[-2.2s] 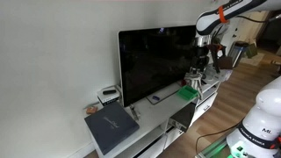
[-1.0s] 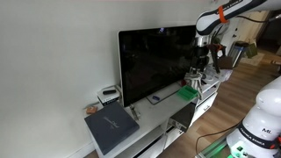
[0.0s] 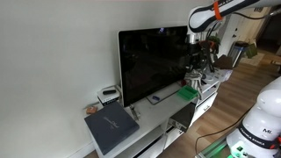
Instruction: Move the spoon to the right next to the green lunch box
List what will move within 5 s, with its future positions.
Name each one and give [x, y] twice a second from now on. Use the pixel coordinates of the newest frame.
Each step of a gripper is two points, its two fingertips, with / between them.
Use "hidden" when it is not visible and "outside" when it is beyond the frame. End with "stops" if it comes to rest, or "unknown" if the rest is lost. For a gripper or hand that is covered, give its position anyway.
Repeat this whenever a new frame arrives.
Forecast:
gripper: [195, 69]/[188, 72] [182, 71]/[174, 76] [180, 72]/[172, 77] [176, 75]/[167, 80] [166, 84]/[155, 88] [158, 91]/[148, 93] [157, 93]/[146, 96] [154, 93]/[143, 96] [148, 100]/[138, 103] [146, 105]/[135, 108] [146, 106]/[135, 109]

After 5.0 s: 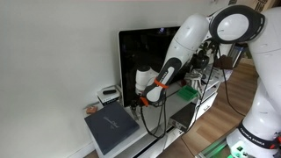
metal spoon: [134, 112] [134, 112] [134, 112] [134, 112] [134, 112] [135, 113] [136, 113] [136, 114] [142, 115] [153, 115] [162, 113]
gripper: [146, 106]/[135, 109] [146, 109]/[135, 112] [143, 110]/[133, 113] [139, 111]/[133, 112] [138, 112]/[133, 113] [135, 113]/[133, 114] [135, 114]/[134, 114] [136, 115]/[135, 115] [143, 115]/[142, 115] [153, 115]/[152, 115] [163, 111]/[162, 112]

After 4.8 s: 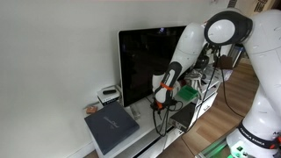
metal spoon: [159, 114] [167, 111] [166, 111] [171, 107] [180, 101] [181, 97] [180, 97] [178, 96] [177, 97] stops
gripper: [159, 113]/[158, 113] [167, 110]/[166, 110] [166, 110]/[165, 110] [172, 107]/[171, 107] [180, 101]/[179, 101] [180, 96]/[179, 96] [179, 96]/[178, 96] [177, 96]/[176, 96] [177, 99]/[176, 99] stops

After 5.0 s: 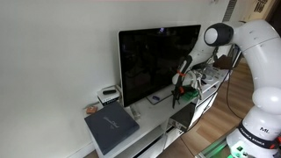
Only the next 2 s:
gripper: [178, 99]/[176, 99] [181, 98]/[174, 99] [182, 96]/[173, 97] [187, 93]/[179, 95] [185, 92]/[178, 96]

